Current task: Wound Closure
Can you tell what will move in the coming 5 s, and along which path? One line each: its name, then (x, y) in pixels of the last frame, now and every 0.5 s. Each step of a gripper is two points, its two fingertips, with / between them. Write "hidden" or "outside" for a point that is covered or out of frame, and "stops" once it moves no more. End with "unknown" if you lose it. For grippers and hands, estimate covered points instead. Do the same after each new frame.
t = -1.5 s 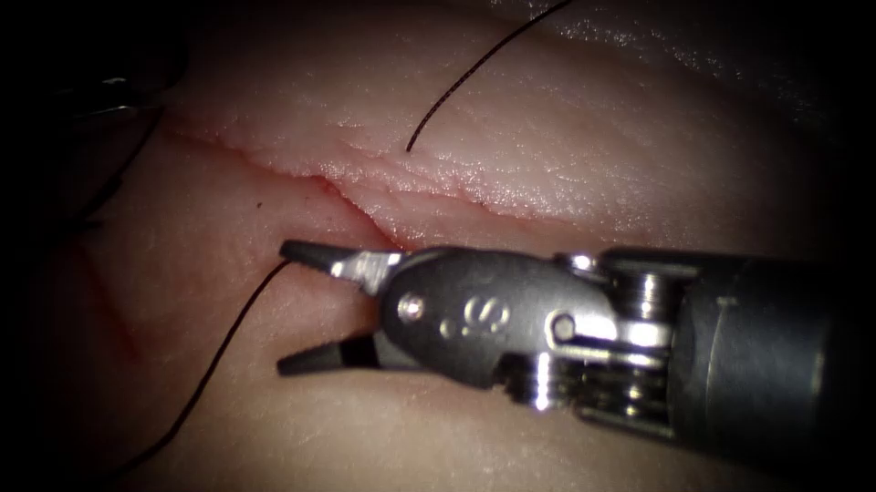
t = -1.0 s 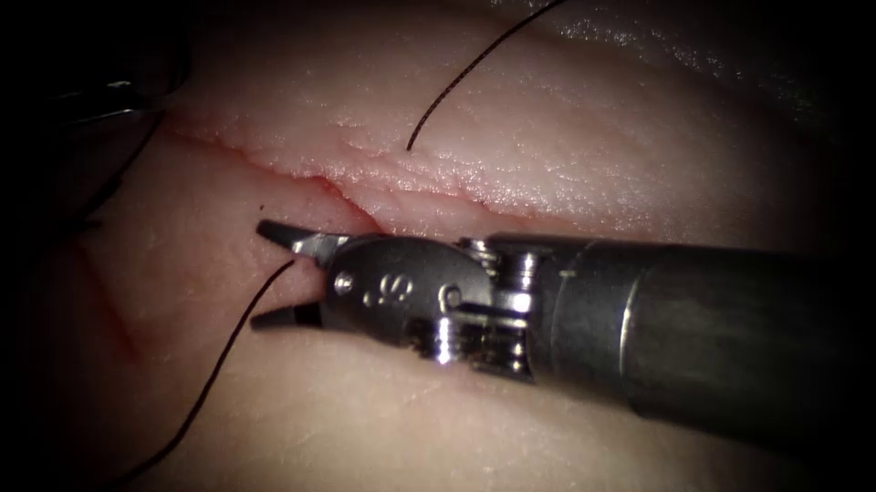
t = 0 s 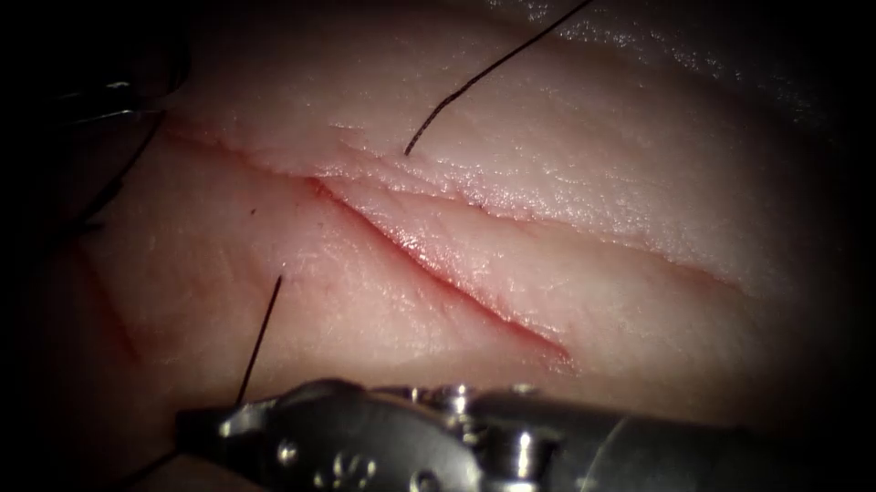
right gripper: (177, 418)/(177, 437) (212, 339)/(213, 395) (247, 259)/(249, 353) (257, 264)/(256, 297) (227, 348)/(226, 365) (229, 327)/(229, 372) (241, 276)/(241, 355) (234, 279)/(234, 362) (200, 363)/(201, 406) (160, 444)/(161, 456) (130, 441)/(138, 490)

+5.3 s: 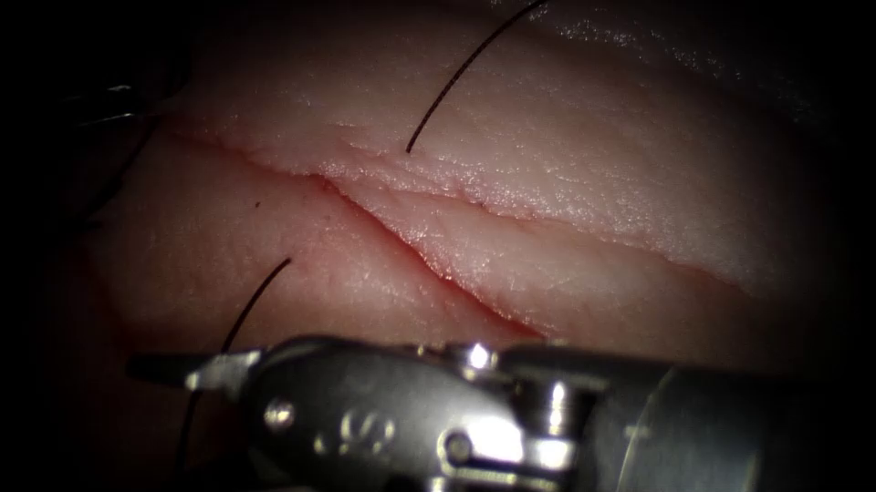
black suture thread: (287, 262) (287, 262) (282, 271) (278, 278) (277, 276) (287, 262) (288, 264) (285, 268) (279, 274) (272, 279) (278, 272)
right gripper: (129, 365)/(145, 490) (289, 212)/(287, 318) (252, 284)/(252, 301) (188, 391)/(188, 406) (130, 467)/(135, 490) (185, 318)/(194, 433) (264, 240)/(261, 347) (234, 299)/(230, 373) (189, 395)/(188, 433) (144, 490)/(145, 490) (194, 380)/(194, 426)

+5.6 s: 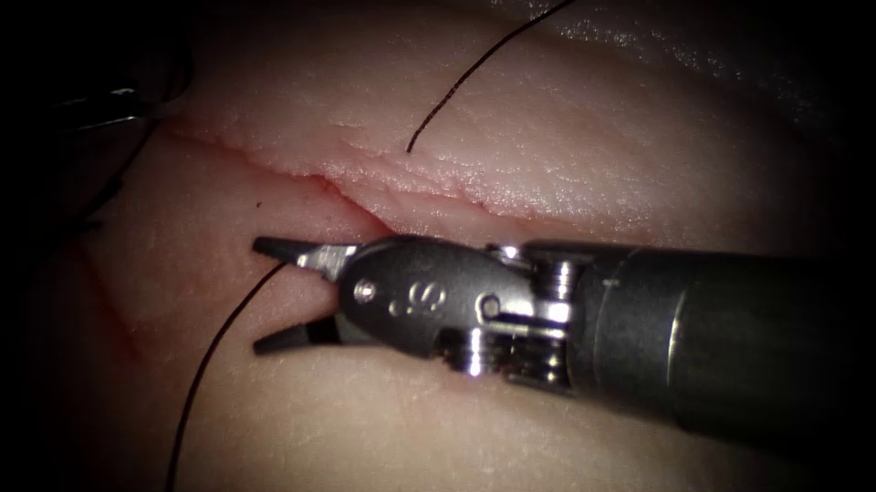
black suture thread: (285, 264) (280, 269) (276, 274) (274, 278) (281, 268) (287, 262) (289, 261) (286, 265) (279, 273) (272, 280) (273, 280)
right gripper: (253, 245)/(253, 347) (210, 327)/(211, 397) (167, 409)/(168, 447) (139, 481)/(141, 487) (123, 490)/(132, 490) (217, 302)/(225, 406) (256, 229)/(255, 338) (236, 280)/(231, 356) (190, 386)/(188, 424) (144, 490)/(145, 490) (171, 384)/(176, 447)

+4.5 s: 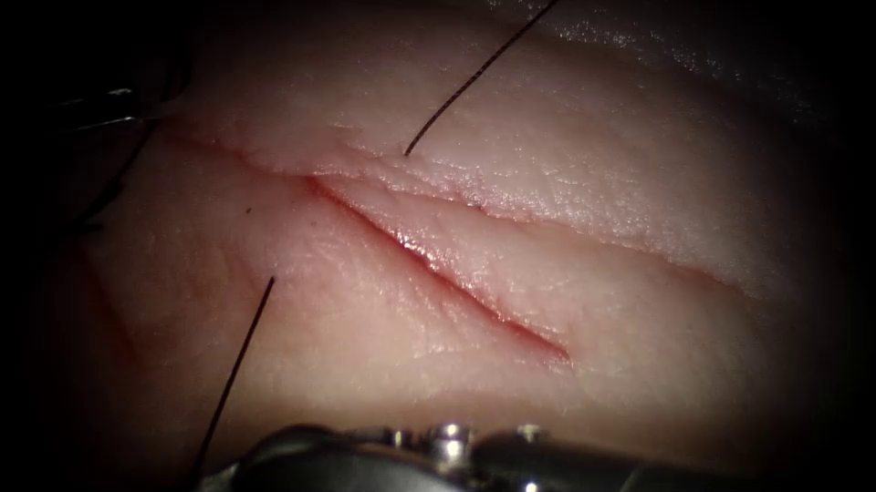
right gripper: (144, 490)/(145, 490) (171, 384)/(176, 447) (198, 276)/(207, 401) (266, 219)/(270, 327) (259, 247)/(260, 293) (239, 303)/(238, 322) (192, 407)/(194, 426) (170, 458)/(178, 490) (195, 419)/(212, 490) (219, 381)/(246, 490) (287, 293)/(291, 390)

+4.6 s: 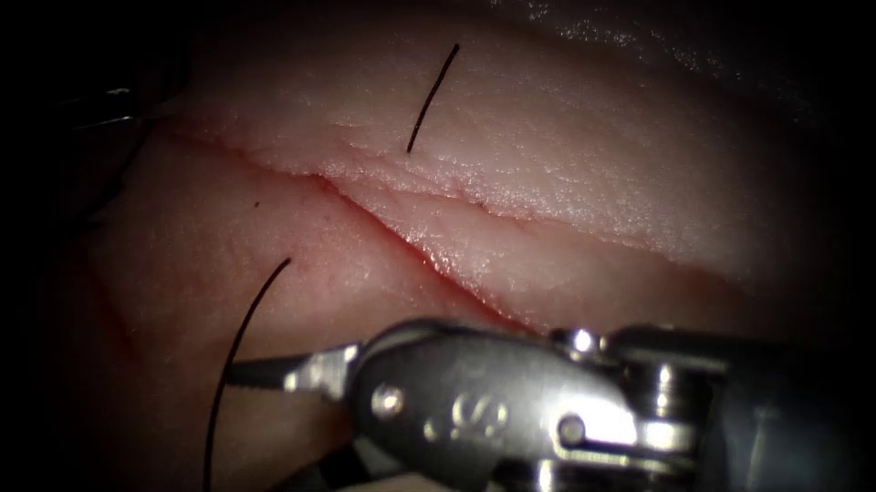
black suture thread: (266, 286) (266, 286) (266, 286) (266, 285) (270, 282) (272, 279) (271, 283) (256, 302) (253, 311) (255, 317) (255, 320)
curved suture needle: (175, 83) (180, 83) (184, 83) (188, 83) (188, 83) (188, 83) (188, 78) (196, 37) (229, 56) (218, 83) (187, 116)
left gripper: (134, 94)/(138, 116) (140, 94)/(146, 118) (147, 94)/(153, 119) (152, 95)/(159, 120) (152, 96)/(159, 121) (152, 97)/(159, 122) (152, 88)/(159, 114) (176, 39)/(183, 62) (265, 98)/(266, 113) (295, 149)/(290, 158) (221, 139)/(219, 212)
right gripper: (224, 373)/(253, 490) (302, 273)/(301, 365) (380, 172)/(348, 237) (439, 89)/(387, 130) (422, 75)/(395, 101) (409, 61)/(402, 74) (422, 41)/(414, 54) (429, 13)/(374, 66) (527, 29)/(468, 93) (594, 49)/(541, 114) (585, 54)/(531, 121)

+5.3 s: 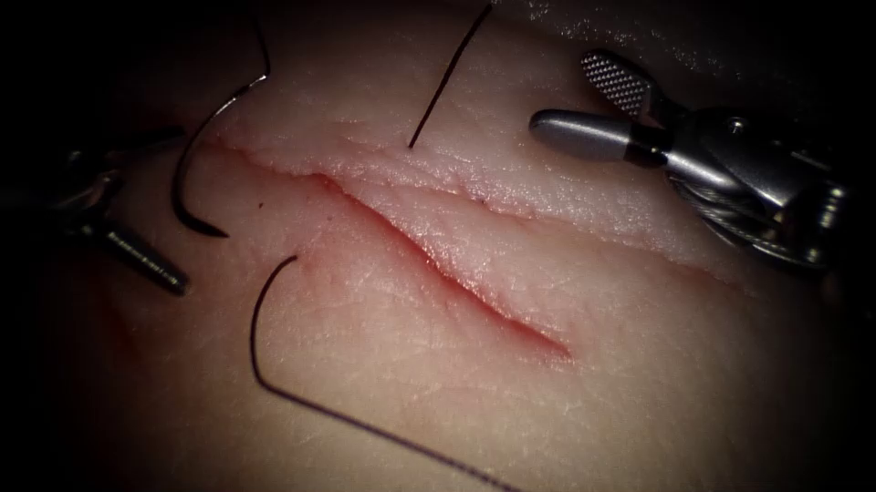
black suture thread: (255, 320) (256, 320) (256, 320) (256, 320) (256, 320) (256, 320) (256, 320) (294, 335) (287, 307) (243, 307) (230, 307)
curved suture needle: (204, 150) (208, 172) stops
left gripper: (182, 133)/(183, 287) (155, 148)/(159, 297) (209, 75)/(207, 268) (250, 165)/(231, 411) (396, 276)/(381, 490) (455, 315)/(438, 490) (458, 324)/(442, 490) (418, 368)/(416, 391) (322, 301)/(316, 327) (295, 354)/(288, 383) (286, 377)/(278, 407)
right gripper: (583, 56)/(530, 123) (565, 64)/(512, 134) (586, 63)/(537, 139) (582, 70)/(537, 154) (567, 82)/(525, 168) (556, 91)/(513, 178) (546, 97)/(502, 184) (546, 97)/(502, 184) (412, 161)/(398, 283) (275, 205)/(273, 328) (199, 243)/(201, 336)

